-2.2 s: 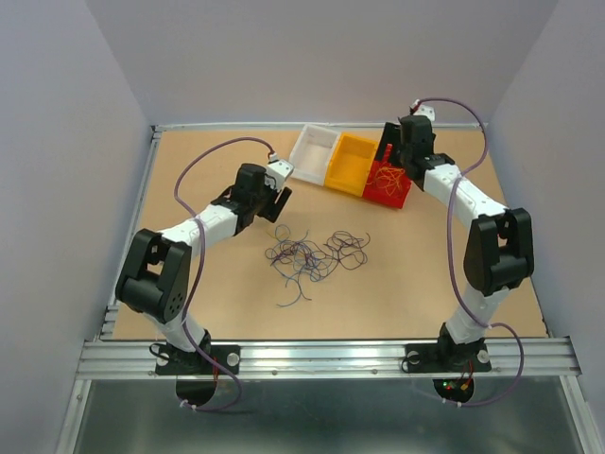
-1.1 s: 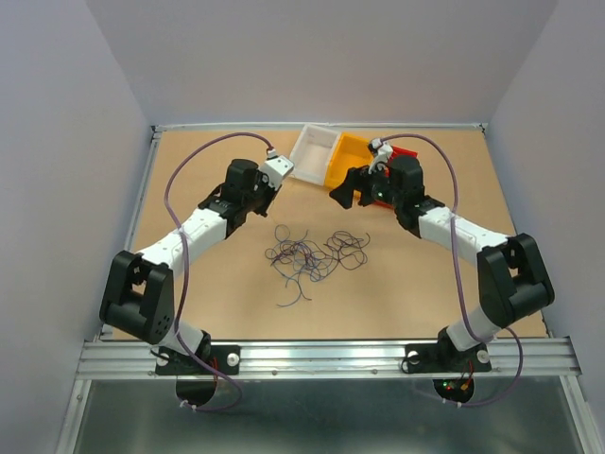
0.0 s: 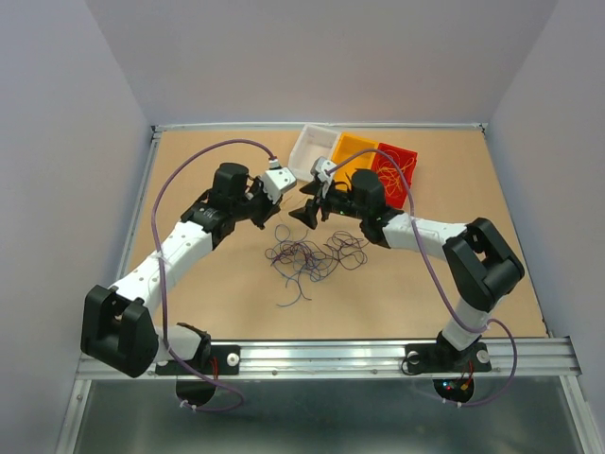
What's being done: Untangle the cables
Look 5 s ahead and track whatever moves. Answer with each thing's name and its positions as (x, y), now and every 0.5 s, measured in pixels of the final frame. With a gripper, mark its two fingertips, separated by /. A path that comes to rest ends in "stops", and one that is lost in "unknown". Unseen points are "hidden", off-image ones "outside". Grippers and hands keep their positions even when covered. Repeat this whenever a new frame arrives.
yellow cable: (286, 218) (286, 219) (286, 218) (291, 210) (320, 166) (348, 142) (397, 167) (388, 176) stops
blue cable: (290, 265) (290, 265) (290, 265) (290, 263) (286, 247) stops
blue cable: (306, 262) (306, 262) (306, 262) (307, 260) (312, 250) stops
dark purple cable: (320, 253) (320, 253) (320, 253) (321, 252) (327, 243) stops
dark purple cable: (291, 254) (291, 254) (291, 254) (293, 251) (304, 231) stops
robot's left gripper: (280, 209)/(280, 209) (282, 213)/(282, 213) (281, 211)/(281, 211) (257, 189)/(276, 207) (252, 185)/(273, 202) (257, 188)/(277, 206) stops
robot's right gripper: (288, 214)/(297, 193) (281, 221)/(286, 199) (275, 214)/(276, 212) (281, 194)/(281, 194) (332, 133)/(332, 133) (365, 112)/(365, 112) (418, 123)/(418, 123) (402, 153)/(402, 153) (392, 169)/(392, 169) (391, 168)/(392, 169) (392, 141)/(403, 148)

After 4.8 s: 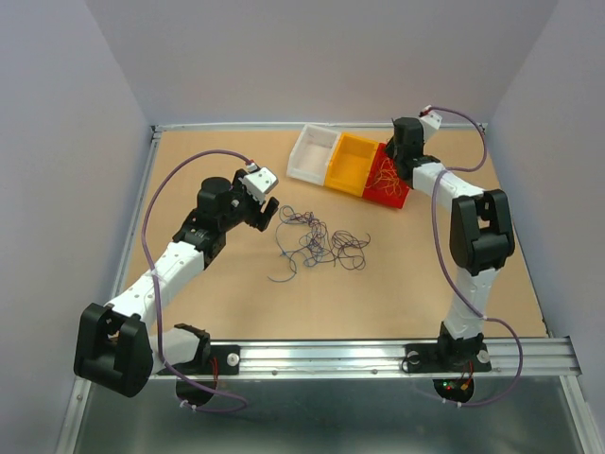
blue cable: (286, 245) (286, 245) (286, 245) (286, 245) (286, 245) (286, 247) (282, 246) (275, 240) (264, 224) (252, 167) (288, 144)
robot's left gripper: (259, 190)/(278, 208) (259, 190)/(278, 208) (260, 192)/(280, 212) (271, 199)/(290, 223) (290, 210)/(304, 231) (289, 219)/(292, 224) (280, 216)/(280, 216) (274, 205)/(274, 205) (265, 190)/(265, 190) (243, 137)/(243, 137) (280, 110)/(280, 110)
robot's right gripper: (393, 145)/(400, 149) (392, 152)/(404, 158) (368, 173)/(389, 178) (356, 160)/(384, 161) (356, 160)/(380, 157) (339, 192)/(353, 186) (325, 215)/(334, 205) (304, 219)/(312, 210) (305, 220)/(305, 220) (304, 220)/(306, 219) (320, 200)/(322, 199)

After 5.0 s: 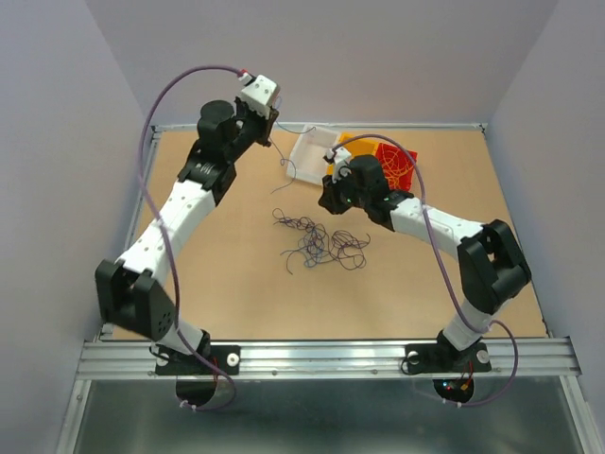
blue cable: (286, 146) (304, 126) (314, 147) (313, 152) stops
blue cable: (312, 248) (312, 248) (312, 248) (312, 248) (312, 248) (312, 248) (312, 248) (311, 243) (308, 228) (305, 214) (305, 187)
dark purple cable: (327, 243) (327, 243) (327, 243) (327, 243) (327, 243) (327, 243) (327, 243) (326, 242) (324, 240) (321, 237) (316, 230)
dark purple cable: (302, 233) (302, 233) (302, 233) (302, 233) (302, 233) (302, 233) (302, 233) (302, 232) (300, 230) (299, 228) (297, 222)
robot's left gripper: (277, 110)/(277, 110) (298, 89)/(298, 89) (314, 115)/(314, 115) (313, 157)/(313, 157) (306, 146)/(320, 157) (295, 172)/(309, 194) (302, 223)/(308, 241) (300, 238)/(303, 243) (302, 233)/(302, 233) (298, 202)/(298, 202) (299, 143)/(299, 143)
robot's right gripper: (318, 203)/(320, 201) (361, 176)/(361, 176) (379, 174)/(380, 174) (379, 175)/(379, 175) (372, 179)/(373, 179) (362, 194)/(366, 193) (361, 195)/(365, 194) (366, 205)/(370, 204) (356, 210)/(360, 209) (333, 224)/(340, 221) (311, 234)/(322, 224)

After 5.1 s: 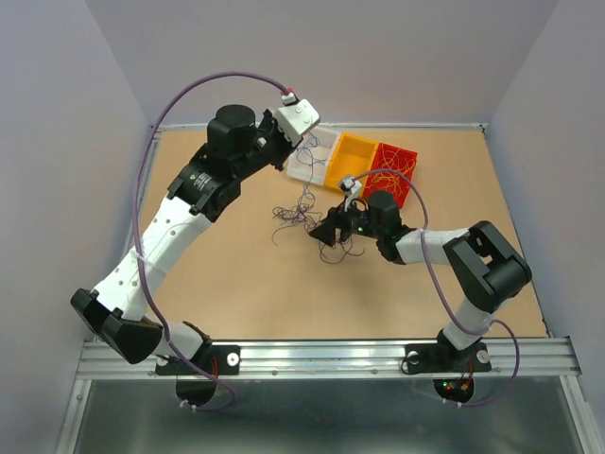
blue cable: (307, 177) (294, 131) (282, 71) (323, 106) (319, 135) (317, 147) (316, 148) (316, 150) (317, 152) hidden hidden
robot's left gripper: (300, 134)/(300, 134) (280, 68)/(280, 68) (265, 14)/(265, 14) (299, 12)/(299, 12) (307, 44)/(307, 44) (308, 78)/(308, 78) (309, 58)/(309, 58) (314, 64)/(314, 64) (308, 119)/(308, 119) (318, 133)/(318, 133) (315, 163)/(315, 163)
robot's right gripper: (308, 234)/(319, 223) (309, 229)/(312, 225) (309, 226)/(320, 213) (325, 215)/(340, 207) (361, 204)/(378, 202) (370, 201)/(388, 200) (370, 201)/(388, 201) (371, 201)/(389, 200) (371, 200)/(389, 199) (369, 203)/(387, 202) (368, 205)/(386, 203)

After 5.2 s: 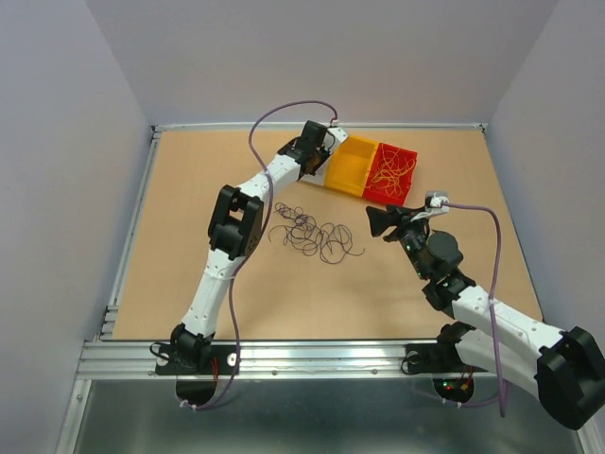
dark purple cable: (338, 247) (338, 247) (338, 247) (338, 247) (336, 249) (342, 239) (348, 209) (348, 159) (351, 152) (350, 157) (353, 163)
robot's left gripper: (310, 161)/(314, 165) (295, 135)/(315, 155) (290, 203)/(304, 229) (282, 201)/(301, 225) (275, 194)/(296, 216) (273, 194)/(296, 216) (268, 190)/(292, 211) (256, 183)/(282, 201) (255, 183)/(281, 201) (255, 183)/(282, 202) (261, 189)/(286, 208)
robot's right gripper: (368, 205)/(385, 204) (361, 213)/(380, 211) (346, 229)/(367, 223) (330, 230)/(351, 224) (337, 229)/(338, 229) (346, 224)/(346, 224) (350, 184)/(350, 184) (361, 130)/(361, 130) (361, 131)/(361, 131) (357, 144)/(358, 144) (347, 136)/(368, 138)

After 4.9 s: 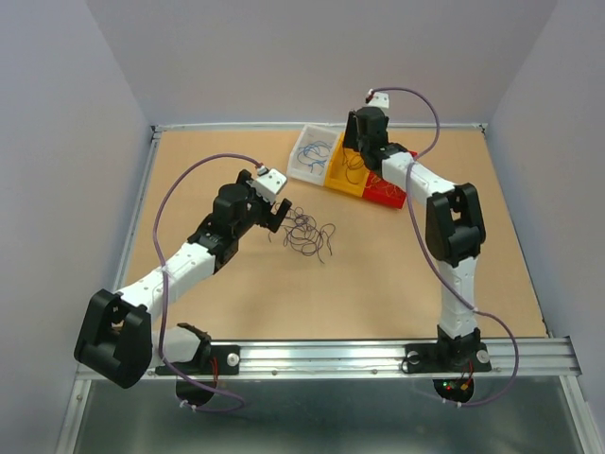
dark purple cable: (314, 237) (314, 237) (314, 237) (317, 238) (326, 222) (330, 195) (329, 163) (328, 138) (327, 140) (328, 153) (330, 174)
dark purple cable: (298, 228) (298, 228) (298, 228) (298, 228) (302, 229) (306, 230) (308, 231) (311, 233) (313, 235) (310, 223) (303, 201)
robot's left gripper: (259, 188)/(285, 207) (269, 194)/(291, 216) (268, 196)/(290, 217) (269, 193)/(291, 215) (274, 196)/(295, 219) (272, 194)/(294, 217) (270, 191)/(293, 212) (289, 182)/(309, 206) (314, 194)/(325, 211) (318, 195)/(318, 195) (301, 144)/(301, 144)
robot's right gripper: (350, 136)/(368, 138) (321, 214)/(340, 208) (321, 239)/(331, 235) (334, 241)/(334, 241) (346, 205)/(346, 205) (341, 157)/(341, 157) (343, 102)/(343, 102) (344, 64)/(344, 64) (338, 66)/(338, 66) (355, 94)/(355, 94) (333, 163)/(333, 163)

